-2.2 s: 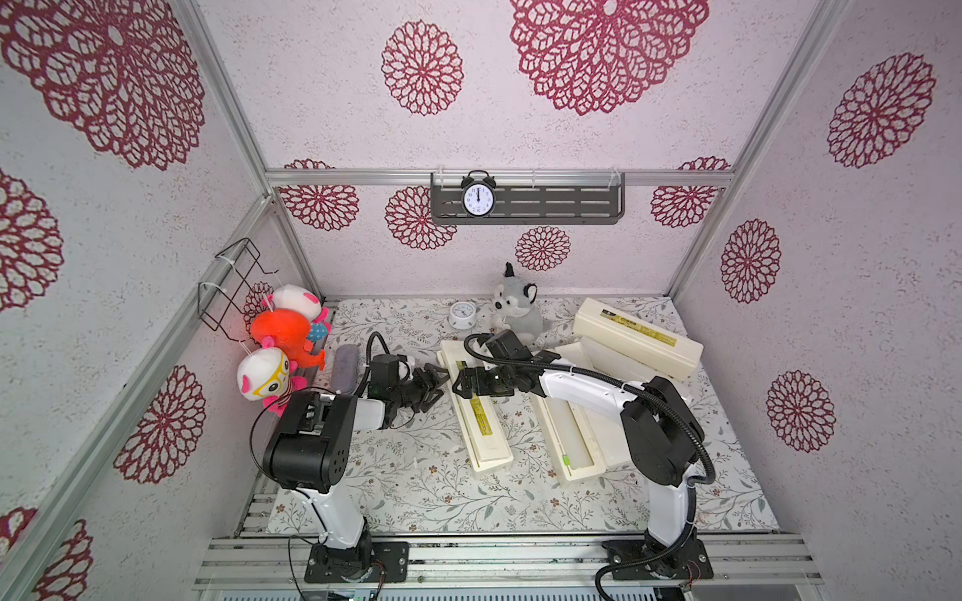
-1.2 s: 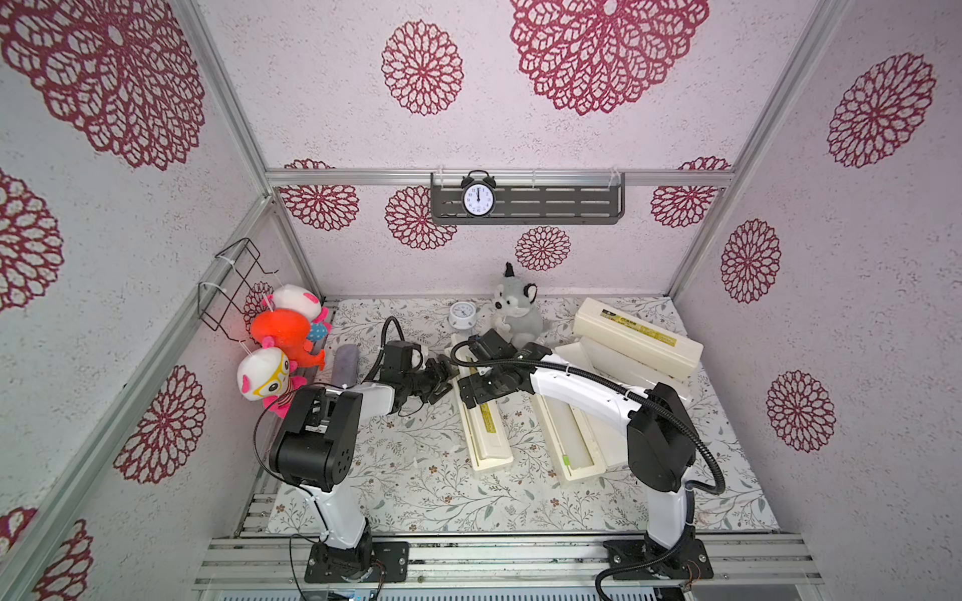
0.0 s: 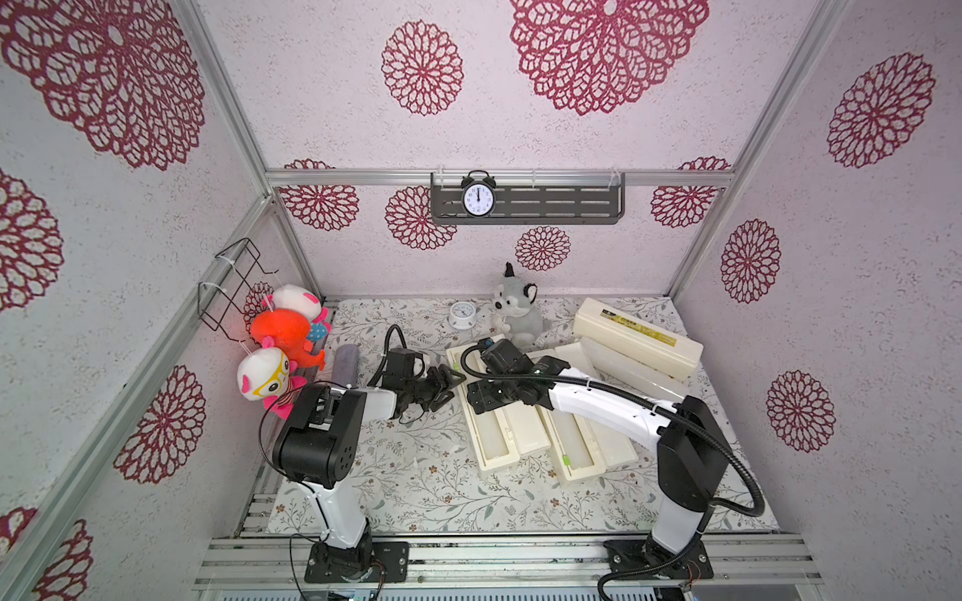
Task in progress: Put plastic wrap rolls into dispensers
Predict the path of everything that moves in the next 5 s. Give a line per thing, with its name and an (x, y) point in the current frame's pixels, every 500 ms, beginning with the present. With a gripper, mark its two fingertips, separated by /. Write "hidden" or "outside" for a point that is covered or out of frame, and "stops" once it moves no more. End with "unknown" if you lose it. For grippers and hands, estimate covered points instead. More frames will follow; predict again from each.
cream dispenser with hinged lid: (496, 403) (490, 400) (481, 397) (454, 394) (430, 392) (427, 392) stops
cream dispenser with green slider: (579, 409) (579, 409) (579, 409) (579, 409) (579, 409) (579, 409) (579, 409) (573, 409) (557, 409) (526, 409) (513, 412)
robot's left gripper: (454, 395)/(465, 379) (454, 394)/(465, 378) (441, 386)/(450, 372) (420, 363)/(429, 349) (398, 368)/(408, 353) (385, 346)/(402, 328) (481, 358)/(501, 346) (517, 391)/(536, 379) (513, 401)/(530, 391) (485, 402)/(500, 393) (475, 398)/(492, 389)
robot's right gripper: (470, 398)/(499, 388) (476, 404)/(503, 395) (454, 390)/(479, 384) (431, 385)/(455, 381) (409, 383)/(432, 380) (441, 374)/(468, 368) (545, 380)/(578, 380) (562, 413)/(591, 414) (529, 406)/(554, 406) (496, 401)/(521, 400) (489, 410)/(515, 408)

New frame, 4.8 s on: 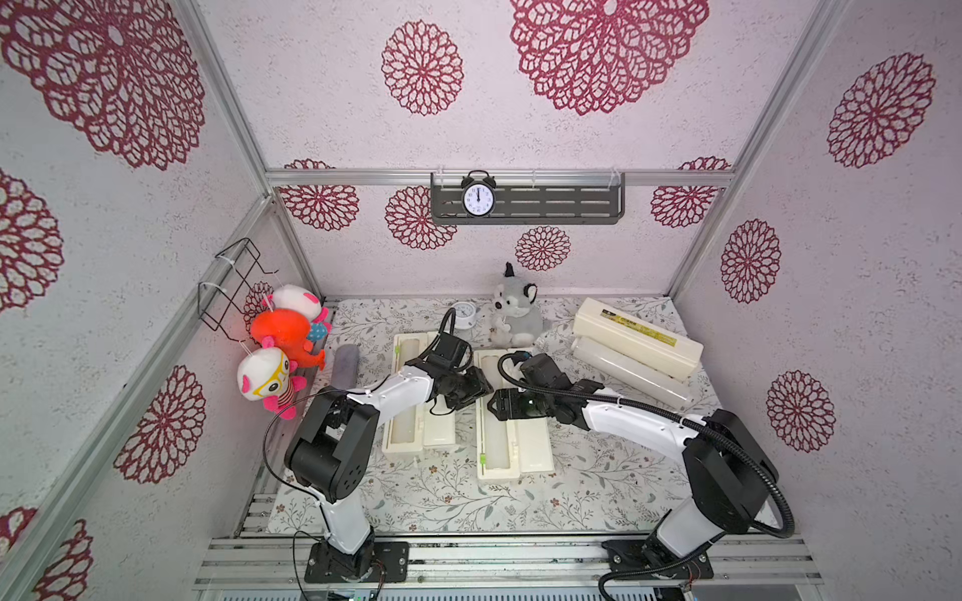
plastic wrap roll: (631, 371) (631, 371) (631, 371) (631, 371) (629, 374) (610, 387) (573, 401) (564, 404) stops
robot's left gripper: (477, 400)/(493, 390) (478, 373)/(497, 364) (504, 355)/(524, 345) (503, 347)/(522, 336) (494, 346)/(513, 334) (489, 355)/(507, 343) (484, 360)/(501, 347) (478, 360)/(495, 347) (465, 354)/(481, 340) (457, 348)/(472, 333) (454, 347)/(470, 332)
robot's right gripper: (487, 408)/(512, 406) (518, 380)/(546, 378) (613, 369)/(652, 371) (630, 372)/(665, 364) (626, 383)/(656, 371) (596, 391)/(615, 384) (554, 400)/(576, 397) (546, 391)/(577, 393) (612, 345)/(647, 339) (636, 342)/(666, 326) (635, 346)/(658, 328)

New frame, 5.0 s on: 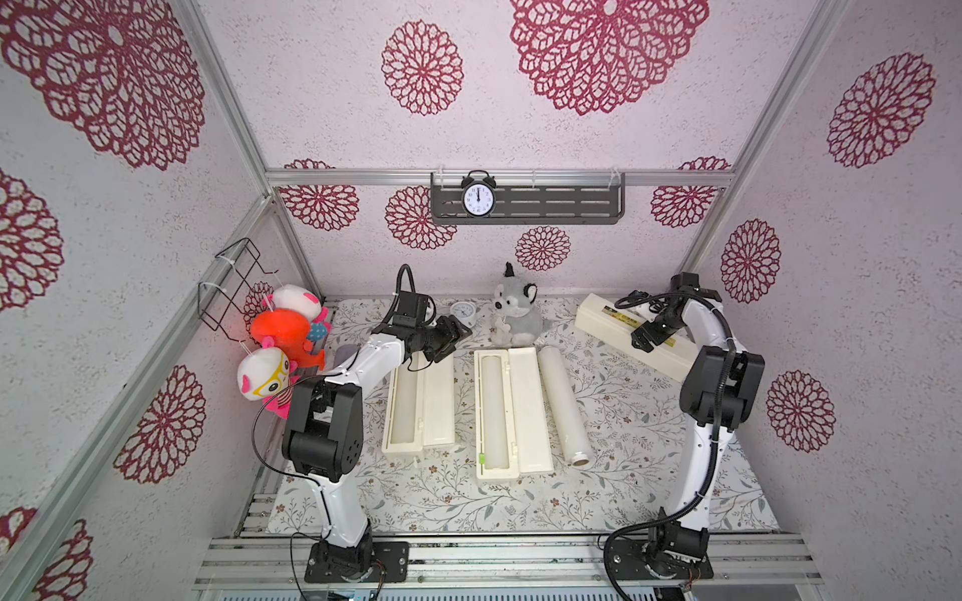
cream dispenser base: (637, 338) (619, 353) (602, 378) (605, 385) (605, 386) (605, 385) (602, 373) (598, 360) (592, 349) (577, 346) (570, 344)
cream lid with yellow label: (642, 331) (624, 346) (605, 373) (608, 380) (608, 382) (609, 381) (609, 369) (610, 358) (607, 348) (591, 345) (584, 343)
robot's left gripper: (454, 347)/(470, 332) (456, 349)/(471, 334) (462, 352)/(478, 338) (472, 354)/(489, 340) (474, 354)/(491, 340) (476, 351)/(493, 338) (483, 338)/(503, 324) (540, 327)/(559, 318) (557, 327)/(570, 320) (561, 319)/(569, 312) (556, 310)/(560, 302)
robot's right gripper: (635, 346)/(658, 328) (612, 362)/(637, 350) (590, 388)/(622, 382) (594, 391)/(630, 388) (590, 390)/(624, 387) (589, 390)/(620, 387) (603, 382)/(633, 387) (609, 347)/(628, 355) (590, 350)/(598, 358) (577, 349)/(582, 356) (571, 349)/(574, 353)

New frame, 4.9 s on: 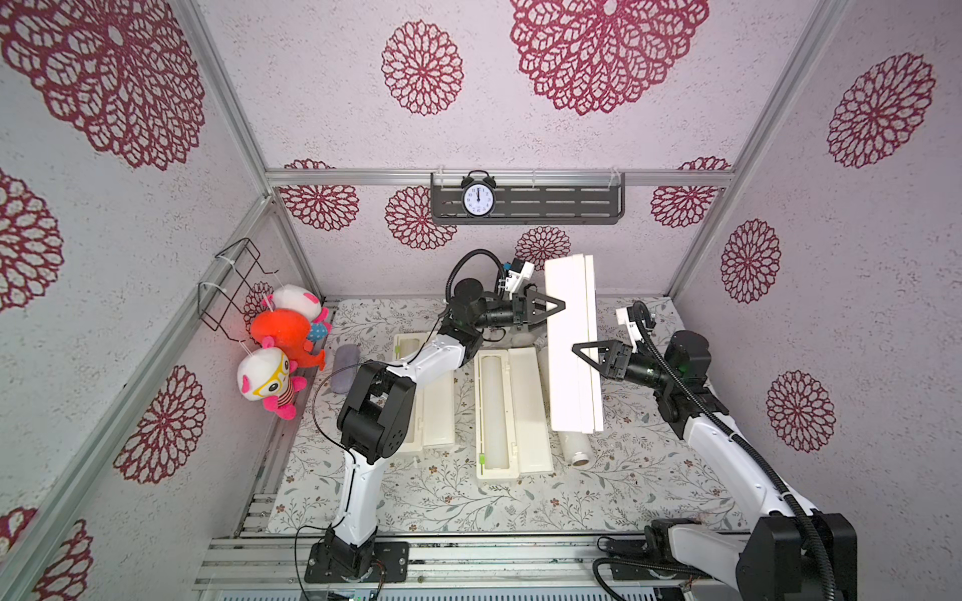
cream dispenser base: (571, 344) (565, 344) (563, 347) (563, 351) (566, 353) (564, 352) (562, 355) (562, 359) (558, 363) (552, 361) (546, 360)
robot's left gripper: (558, 311)/(562, 303) (552, 299)/(556, 290) (548, 292)/(551, 283) (545, 297)/(546, 287) (537, 307)/(540, 296) (539, 301)/(542, 292) (543, 306)/(546, 298) (544, 305)/(546, 299) (542, 309)/(542, 303) stops
robot's right gripper: (573, 348)/(576, 353) (565, 351)/(568, 353) (562, 354)/(565, 356) (570, 353)/(569, 357) (573, 352)/(573, 358) (555, 353)/(560, 356) (551, 333)/(557, 336) (555, 322)/(556, 326) (560, 327)/(558, 332) (557, 325)/(556, 329) (556, 321)/(559, 325)

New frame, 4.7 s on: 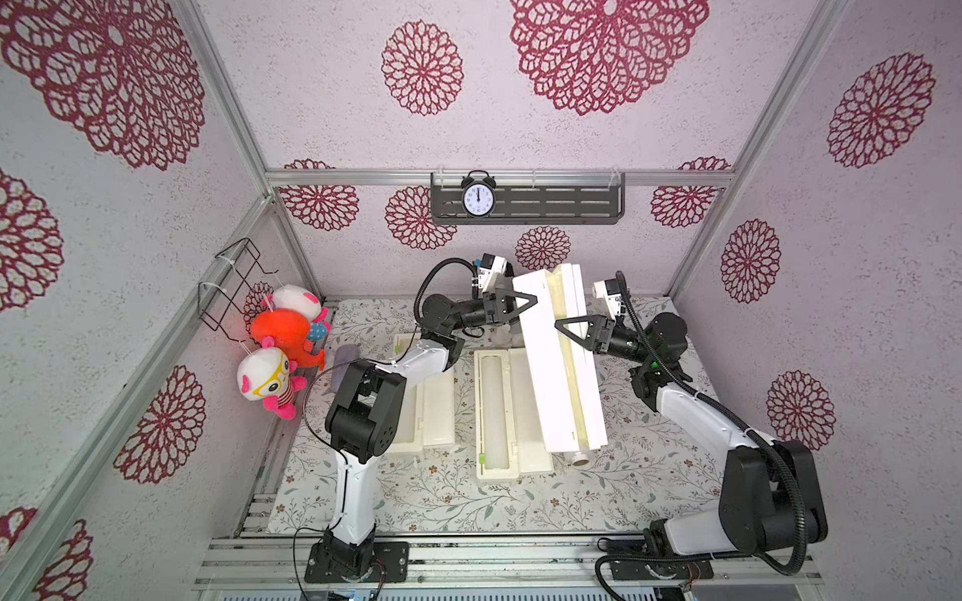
cream dispenser base: (550, 361) (544, 359) (537, 357) (533, 356) (530, 354) (533, 353) (547, 357) (561, 361) (564, 363) stops
cream lid with yellow label: (579, 356) (604, 361) (630, 366) (658, 374) (668, 377) stops
robot's left gripper: (541, 305)/(537, 301) (537, 309)/(536, 302) (525, 310)/(526, 301) (520, 311)/(521, 300) (512, 310)/(513, 298) (509, 309)/(511, 296) (512, 313)/(517, 299) (543, 319)/(551, 305) (554, 326)/(563, 313) stops
robot's right gripper: (557, 322)/(554, 325) (557, 322)/(566, 326) (591, 324)/(618, 327) (636, 352)/(671, 356) (647, 352)/(678, 351) (640, 356)/(673, 354) (652, 329)/(689, 329) (597, 325)/(613, 327) (570, 331)/(581, 332) (562, 348)/(568, 350) (551, 349)/(552, 349)

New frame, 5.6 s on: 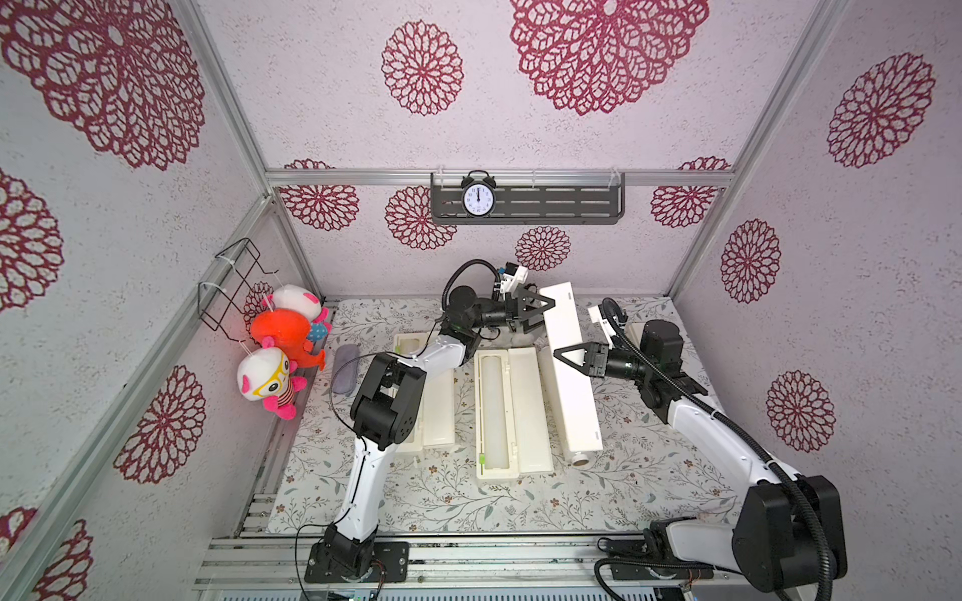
plastic wrap roll: (564, 404) (564, 404) (564, 404) (564, 404) (564, 404) (564, 404) (564, 404) (567, 396) (585, 387) (619, 392) (618, 394)
cream dispenser base: (570, 367) (601, 373) (618, 384) (614, 395) stops
robot's left gripper: (551, 313)/(552, 301) (526, 305)/(529, 291) (510, 316)/(522, 303) (493, 323)/(507, 311) (479, 334)/(496, 321) (468, 343)/(489, 331) stops
robot's right gripper: (556, 352)/(557, 352) (582, 348)/(582, 348) (593, 381)/(594, 381) (585, 382)/(603, 382) (571, 365)/(600, 364) (546, 391)/(575, 387) (550, 410)/(576, 407) (550, 410)/(574, 408) (575, 375)/(601, 377) (605, 388)/(631, 390) (600, 393)/(625, 395)

